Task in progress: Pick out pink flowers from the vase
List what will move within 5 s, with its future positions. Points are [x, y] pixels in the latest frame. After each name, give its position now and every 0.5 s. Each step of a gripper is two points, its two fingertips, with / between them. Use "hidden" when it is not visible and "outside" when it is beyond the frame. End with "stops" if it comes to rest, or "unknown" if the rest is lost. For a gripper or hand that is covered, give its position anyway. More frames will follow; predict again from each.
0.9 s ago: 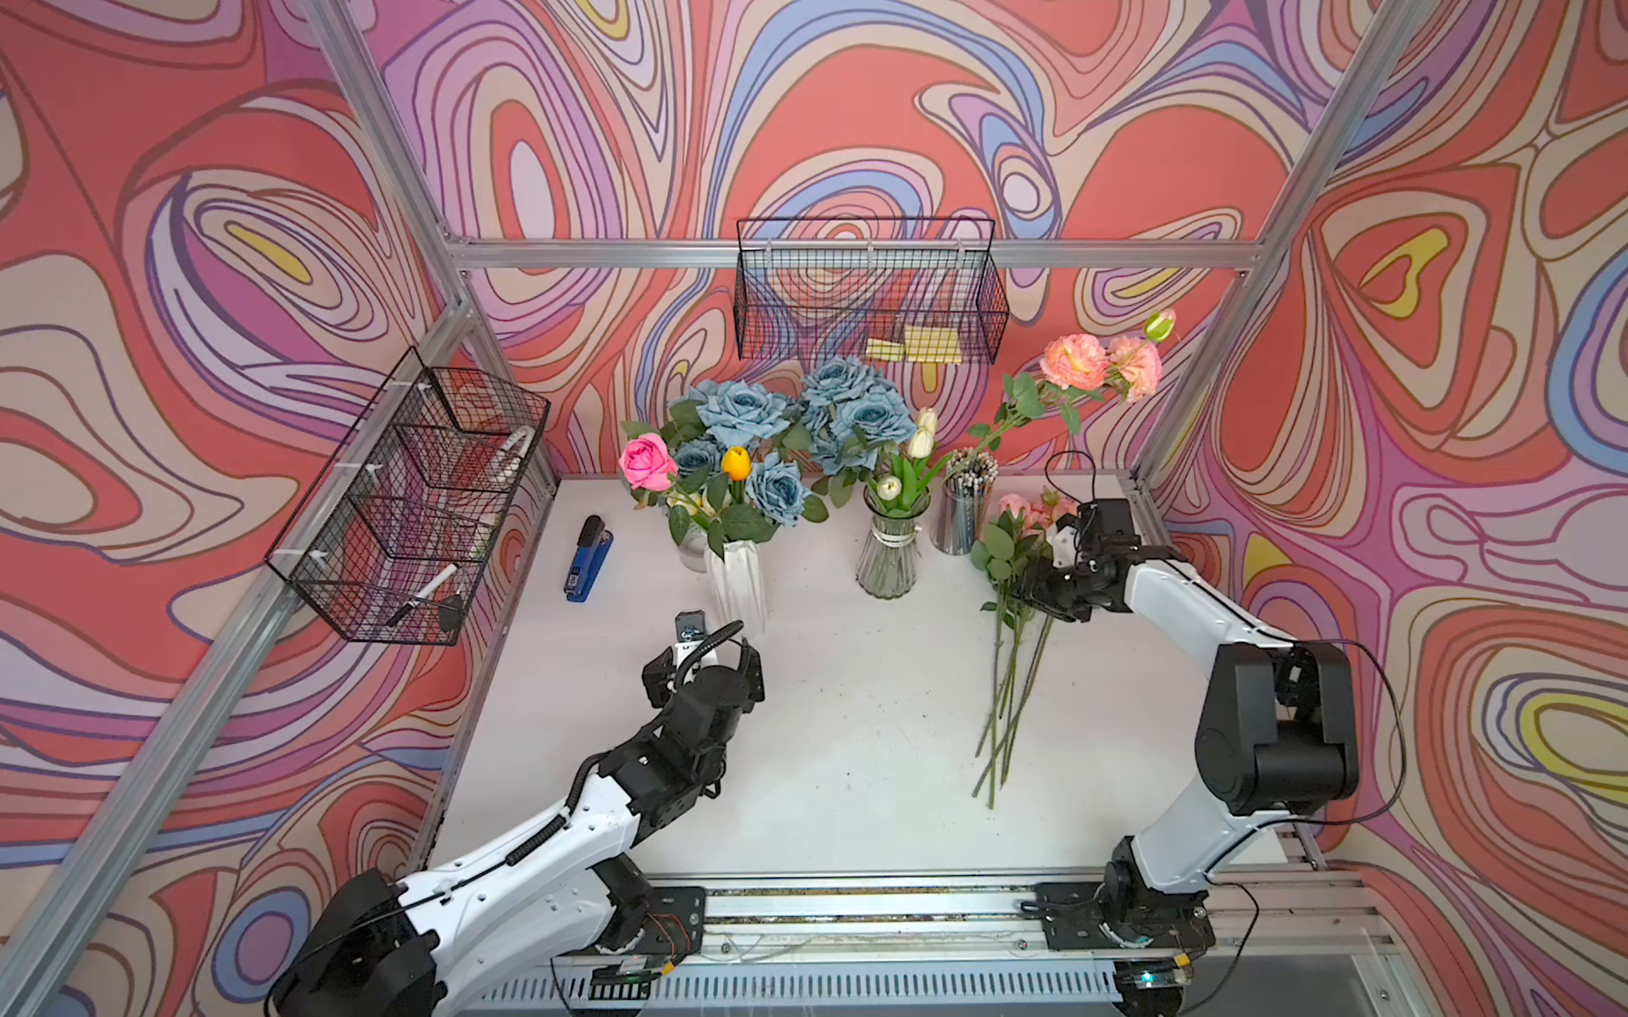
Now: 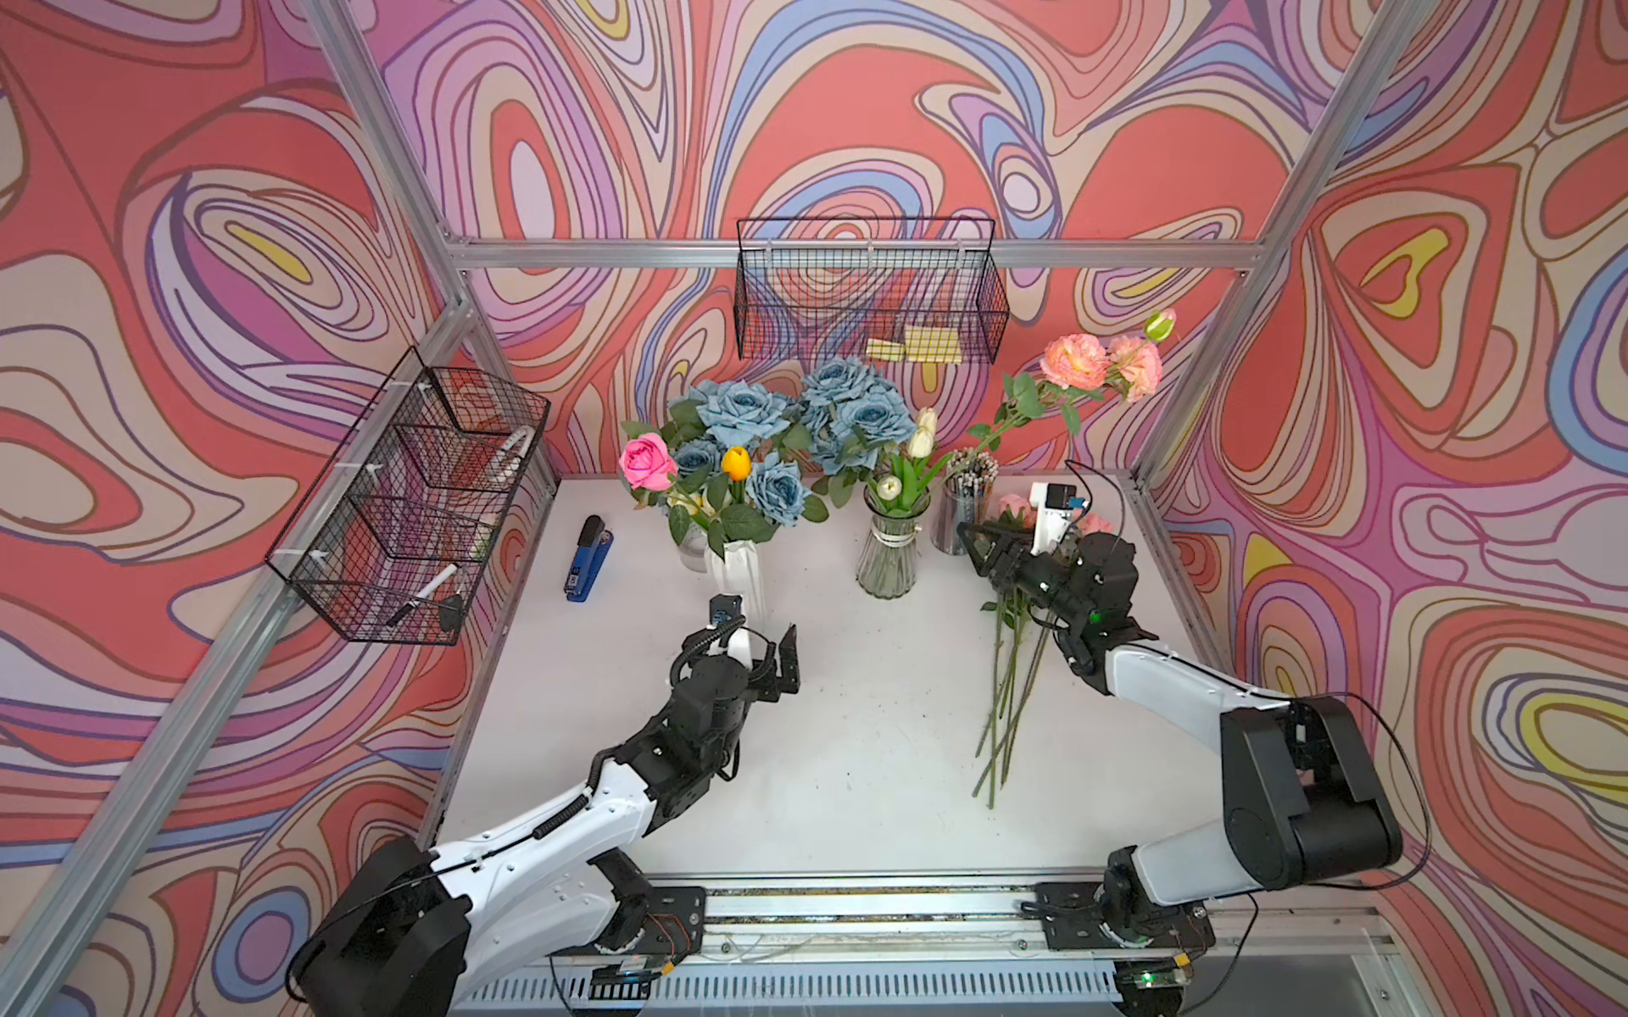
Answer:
peach-pink flower stem: [1061, 389] [1061, 389] [1060, 388] [1051, 371] [1046, 335] [1083, 296] [1124, 259] [1202, 228] [1259, 182] [1197, 279] [1107, 412]
robot's left gripper: [725, 621]/[792, 627] [758, 631]/[819, 642] [777, 631]/[834, 644] [782, 627]/[832, 639] [815, 556]/[874, 575] [840, 505]/[905, 535] [824, 514]/[890, 541] [771, 572]/[837, 588] [728, 598]/[796, 607] [692, 604]/[762, 603] [656, 600]/[730, 590]
robot's right gripper: [959, 526]/[981, 526] [943, 514]/[960, 512] [936, 482]/[948, 479] [934, 476]/[935, 476] [934, 453]/[935, 453] [950, 432]/[952, 431] [978, 406]/[981, 405] [1024, 395]/[1027, 395] [1070, 368]/[1074, 368] [1051, 421]/[1054, 422] [1040, 524]/[1043, 524]

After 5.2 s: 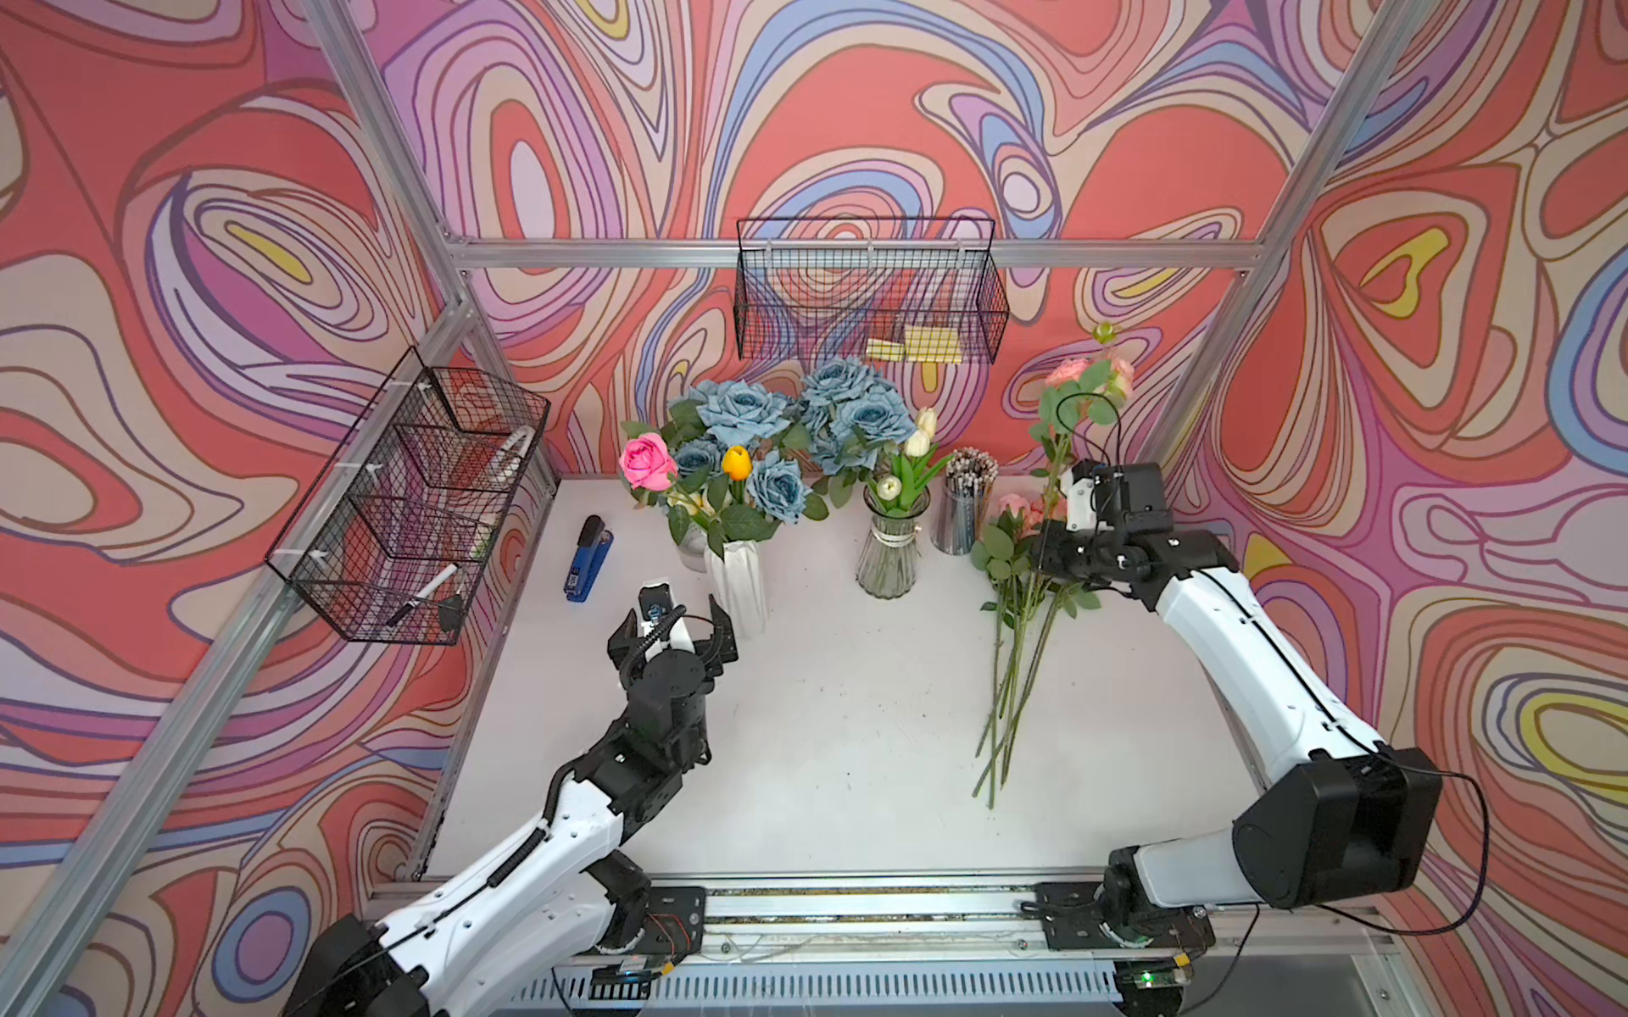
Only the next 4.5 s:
peach-pink flower stem: [1071, 465] [1044, 535] [1034, 562] stops
robot's left gripper: [636, 610]/[710, 597] [639, 596]/[717, 595] [630, 597]/[709, 600] [619, 597]/[699, 600] [578, 627]/[652, 617] [598, 634]/[663, 623] [624, 629]/[687, 627] [621, 614]/[683, 610] stops
robot's right gripper: [1033, 549]/[1036, 550] [1018, 602]/[1021, 603] [1012, 614]/[1015, 615] [1019, 585]/[1046, 594] [1047, 575]/[1101, 587] [1043, 581]/[1102, 589] [1024, 590]/[1080, 592] stops

